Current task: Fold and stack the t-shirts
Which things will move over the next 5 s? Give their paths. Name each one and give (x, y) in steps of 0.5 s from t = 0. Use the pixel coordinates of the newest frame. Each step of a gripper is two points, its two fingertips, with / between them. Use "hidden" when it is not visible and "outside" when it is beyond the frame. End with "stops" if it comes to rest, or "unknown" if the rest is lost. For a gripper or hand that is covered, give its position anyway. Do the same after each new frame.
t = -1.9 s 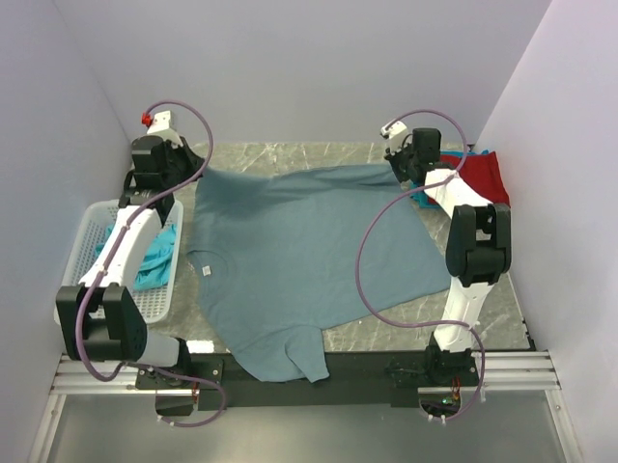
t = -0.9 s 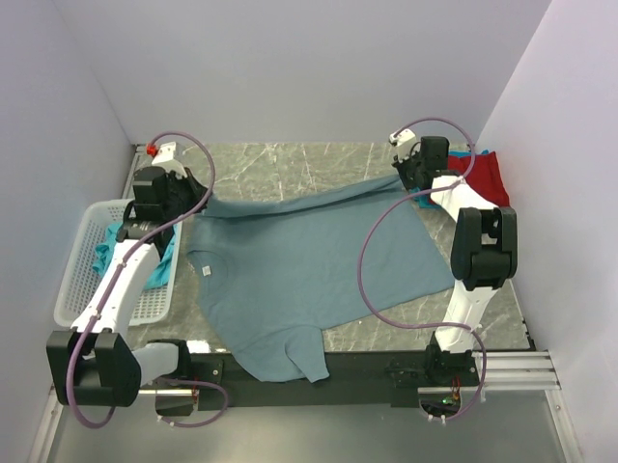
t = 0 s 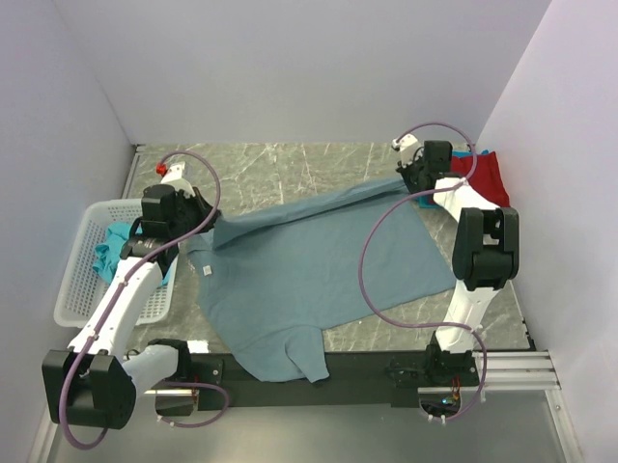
robot's left gripper: (220, 212)/(220, 212) (222, 221)/(222, 221) (229, 227)/(229, 227) (240, 240)/(240, 240) (249, 255)/(250, 255) (247, 260)/(265, 257) (245, 240)/(260, 237) (249, 244)/(257, 243) (255, 244)/(255, 244) (278, 251)/(278, 251) (297, 265)/(304, 264)
robot's right gripper: (408, 182)/(408, 182) (412, 208)/(419, 202) (409, 202)/(416, 197) (407, 206)/(414, 201) (408, 206)/(415, 201) (409, 207)/(417, 203) (408, 208)/(416, 203) (411, 209)/(419, 204) stops

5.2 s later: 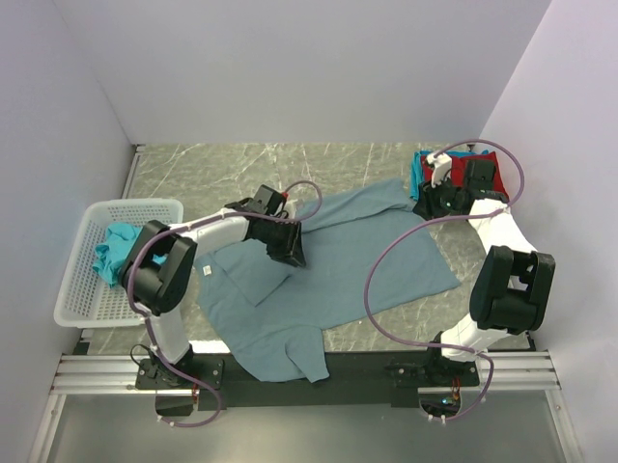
robot's left gripper: (298, 264)/(305, 264) (254, 220)/(277, 224) (242, 247)/(264, 251) (242, 248)/(264, 252) (242, 250)/(264, 253) (243, 251)/(264, 254) (238, 241)/(260, 244) (236, 244)/(258, 247) (237, 245)/(259, 248) (237, 246)/(259, 249) (238, 250)/(259, 253)
robot's right gripper: (414, 210)/(423, 205) (414, 208)/(424, 204) (406, 213)/(414, 208) (407, 212)/(411, 210) (414, 205)/(414, 205) (422, 217)/(426, 213) (410, 186)/(417, 181) (399, 190)/(404, 186) (395, 187)/(403, 183) (399, 188)/(399, 188) (396, 178)/(396, 178)

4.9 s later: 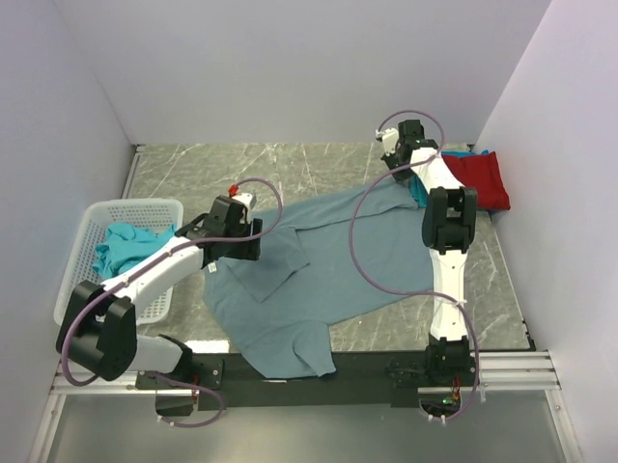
blue-grey t-shirt: (315, 268) (314, 260) (314, 256) (312, 239) (311, 234) (311, 234) (311, 234) (311, 234) (312, 230) (314, 224) (314, 224)
robot's left gripper: (238, 249)/(259, 252) (230, 241)/(241, 240) (240, 219)/(244, 218) (235, 194)/(238, 193) (214, 164)/(240, 160) (272, 220)/(289, 246) (298, 329)/(295, 351) (296, 324)/(294, 342) (286, 291)/(286, 294) (272, 216)/(288, 235) (284, 247)/(294, 262)
robot's right gripper: (397, 181)/(397, 181) (386, 158)/(386, 158) (387, 154)/(387, 154) (389, 148)/(389, 148) (387, 149)/(402, 141) (360, 263)/(357, 244) (372, 264)/(372, 244) (375, 270)/(374, 250) (377, 270)/(377, 251) stops

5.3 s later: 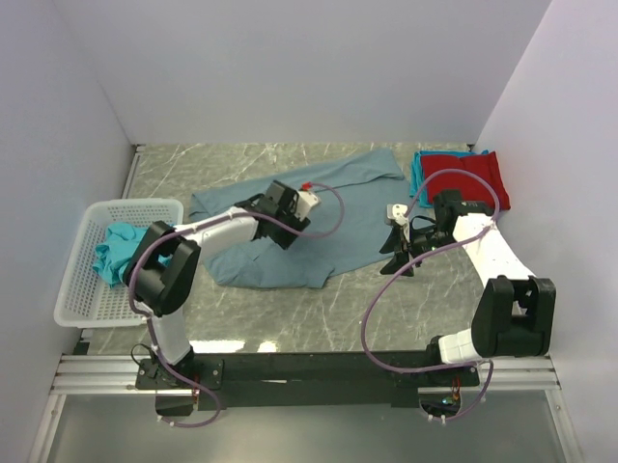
robot's left gripper: (281, 231)/(292, 242) (285, 230)/(294, 238) (287, 234)/(292, 238) (284, 231)/(289, 235) (286, 236)/(286, 236) (275, 245)/(275, 245) (278, 251)/(278, 251) (280, 252)/(280, 252) (274, 254)/(274, 254) (264, 265)/(264, 265) (261, 265)/(261, 265)
robot's right gripper: (380, 271)/(380, 253) (380, 272)/(380, 254) (380, 272)/(380, 254) (380, 273)/(380, 255) (382, 273)/(382, 255) (425, 251)/(428, 233) (441, 251)/(440, 239) (443, 247)/(442, 237) (441, 246)/(441, 246) (440, 259)/(440, 259) (443, 269)/(443, 269)

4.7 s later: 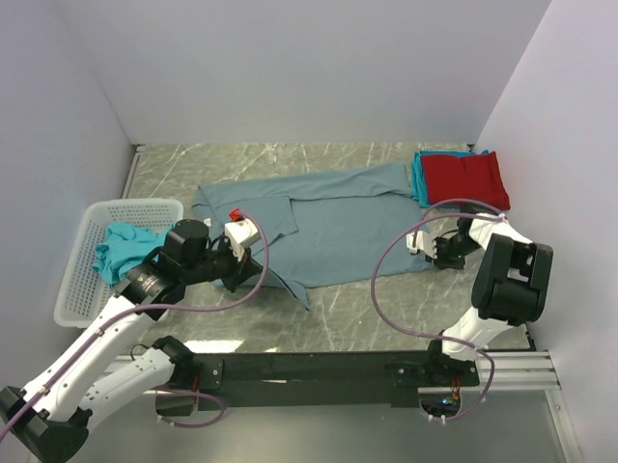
blue-grey t-shirt: (312, 231) (313, 229) (314, 221) (311, 216) stops
robot's left gripper: (262, 269)/(262, 269) (263, 249)/(263, 249) (261, 191)/(261, 191) (251, 167)/(251, 167) (248, 157)/(248, 157) (235, 165)/(235, 165) (226, 163)/(226, 163) (222, 165)/(222, 165) (226, 170)/(226, 170) (231, 164)/(231, 164) (231, 163)/(231, 163)
robot's right gripper: (440, 268)/(440, 268) (445, 251)/(445, 251) (431, 235)/(431, 235) (428, 219)/(428, 219) (424, 212)/(424, 212) (420, 205)/(420, 205) (421, 208)/(421, 208) (422, 207)/(422, 207) (415, 205)/(422, 200) (412, 205)/(421, 199) (407, 208)/(417, 202)

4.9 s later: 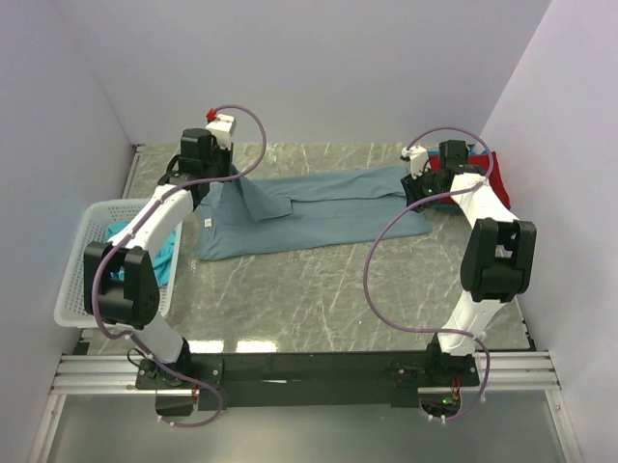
robot's left gripper: (230, 166)/(230, 166) (233, 152)/(233, 152) (234, 165)/(234, 165) (233, 175)/(233, 175) (233, 174)/(233, 174) (232, 174)/(232, 174) (232, 170)/(232, 170) (229, 162)/(229, 162) (207, 143)/(232, 145) (181, 168)/(213, 159) (195, 235)/(222, 225)
robot's right gripper: (408, 208)/(417, 202) (406, 210)/(415, 203) (405, 210)/(415, 203) (403, 210)/(412, 203) (401, 212)/(410, 206) (399, 212)/(408, 206) (397, 213)/(406, 206) (396, 213)/(405, 206) (392, 219)/(401, 211) (374, 259)/(377, 234) (377, 242)/(380, 227)

